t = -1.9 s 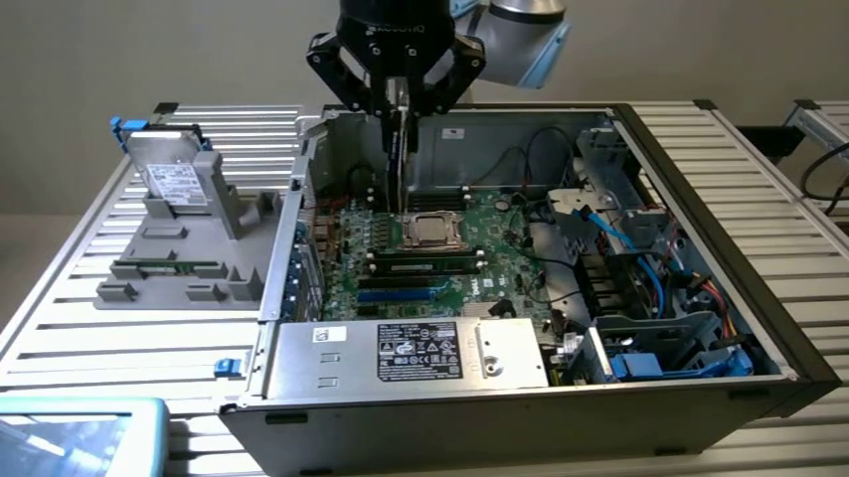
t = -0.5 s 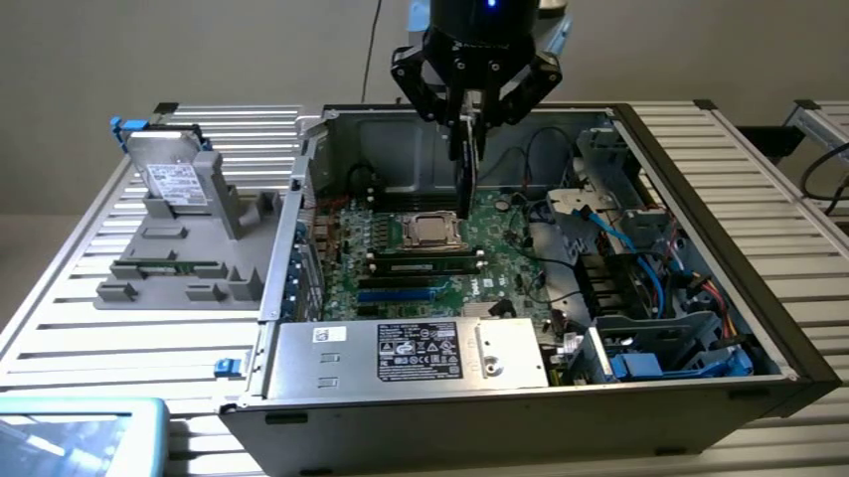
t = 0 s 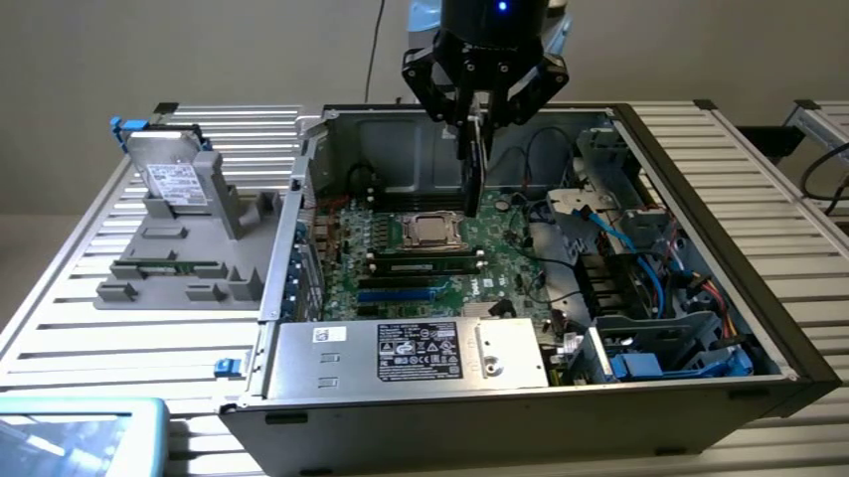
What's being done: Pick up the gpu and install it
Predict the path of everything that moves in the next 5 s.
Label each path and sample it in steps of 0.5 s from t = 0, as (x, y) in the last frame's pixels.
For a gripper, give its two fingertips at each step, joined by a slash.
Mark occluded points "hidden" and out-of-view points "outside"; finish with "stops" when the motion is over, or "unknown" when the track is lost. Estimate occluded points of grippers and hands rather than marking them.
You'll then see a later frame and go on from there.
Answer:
graphics card: (472, 152) (472, 152) (472, 152) (472, 152) (471, 151) (469, 150) (468, 150) (465, 150) (462, 150) (459, 150) (455, 150)
gripper: (480, 150)/(461, 149) (480, 150)/(461, 149) (480, 150)/(461, 149) (480, 150)/(461, 149) (478, 149)/(459, 149) (475, 148)/(457, 149) (473, 146)/(454, 148) (471, 146)/(453, 148) (468, 146)/(451, 149) stops

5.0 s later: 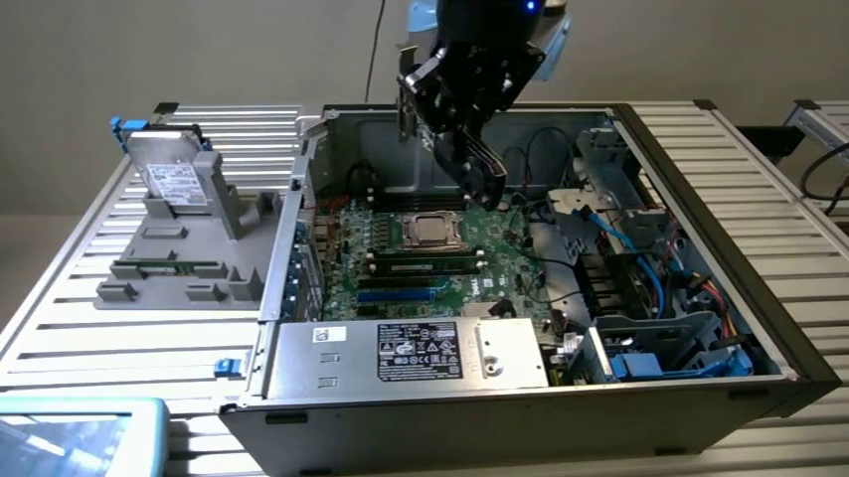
graphics card: (455, 150) (452, 150) (448, 150) (445, 150) (442, 151) (440, 152) (437, 153) (435, 155) (434, 157) stops
gripper: (463, 146)/(448, 151) (461, 146)/(446, 153) (458, 147)/(445, 154) (456, 147)/(444, 155) (454, 148)/(443, 157) (452, 149)/(442, 158) (450, 150)/(442, 160) (448, 151)/(442, 162) (447, 153)/(442, 164) stops

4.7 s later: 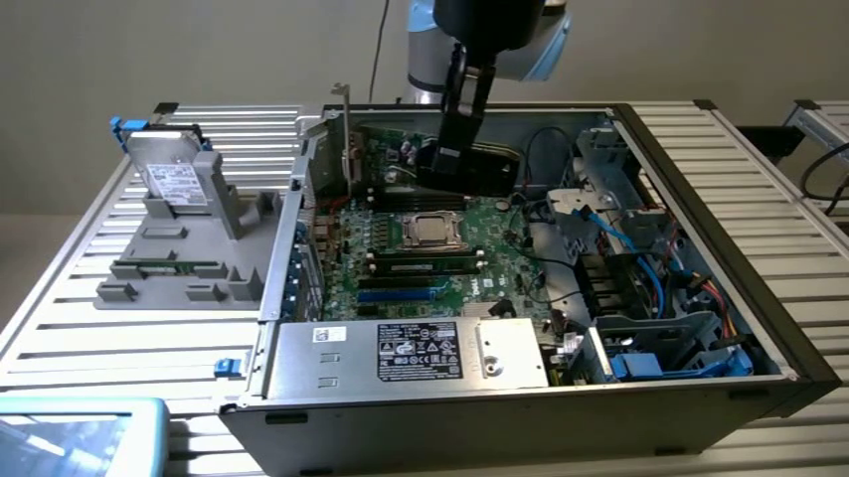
graphics card: (432, 160) (434, 165) (435, 169) (435, 172) (436, 175) (436, 178) (436, 180) (432, 183) (425, 186) (418, 189) (411, 192)
gripper: (446, 155)/(444, 167) (446, 157)/(445, 170) (449, 160)/(450, 172) (452, 164)/(454, 176) (452, 165)/(455, 177) (453, 167)/(455, 179) (452, 171)/(455, 183) (448, 177)/(450, 188) (442, 182)/(443, 193) (436, 182)/(437, 194) (427, 182)/(428, 193)

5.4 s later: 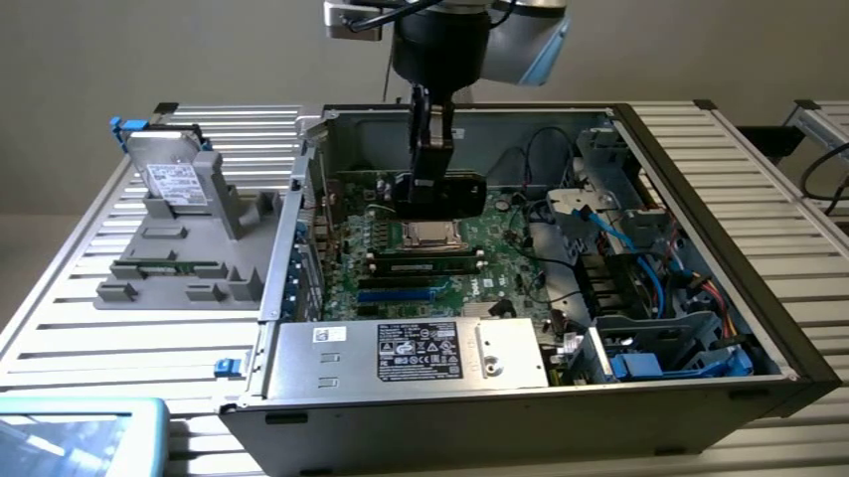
graphics card: (406, 195) (406, 201) (405, 208) (405, 215) (404, 222) (404, 230) (403, 237) (402, 244) (402, 249) (401, 254) (399, 257)
gripper: (419, 186)/(420, 197) (418, 193)/(419, 204) (418, 199)/(419, 210) (418, 206)/(419, 217) (417, 213)/(418, 224) (417, 221)/(418, 232) (416, 230)/(417, 241) (415, 235)/(416, 247) (415, 241)/(416, 253) (415, 246)/(416, 257) (413, 250)/(414, 261)

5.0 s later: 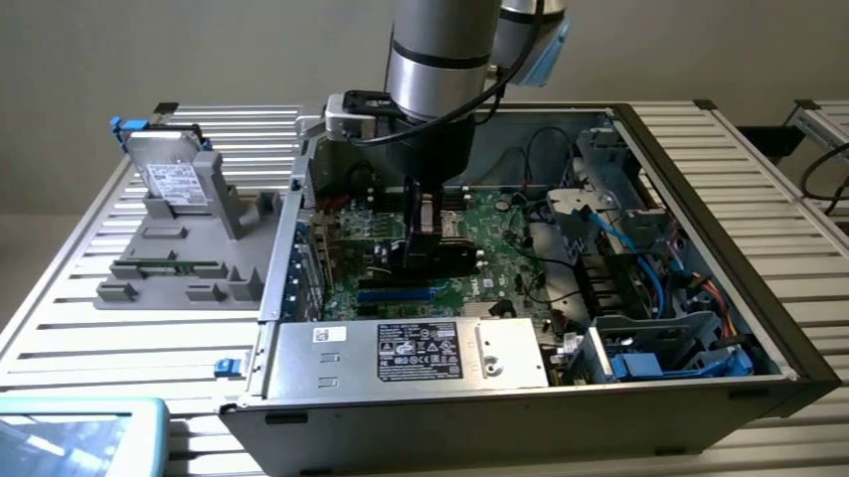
graphics card: (399, 257) (396, 259) (393, 261) (391, 264) (388, 265) (387, 265) stops
gripper: (413, 250)/(414, 261) (409, 252)/(409, 264) (408, 255)/(409, 267) (407, 257)/(407, 269) (404, 257)/(404, 269) stops

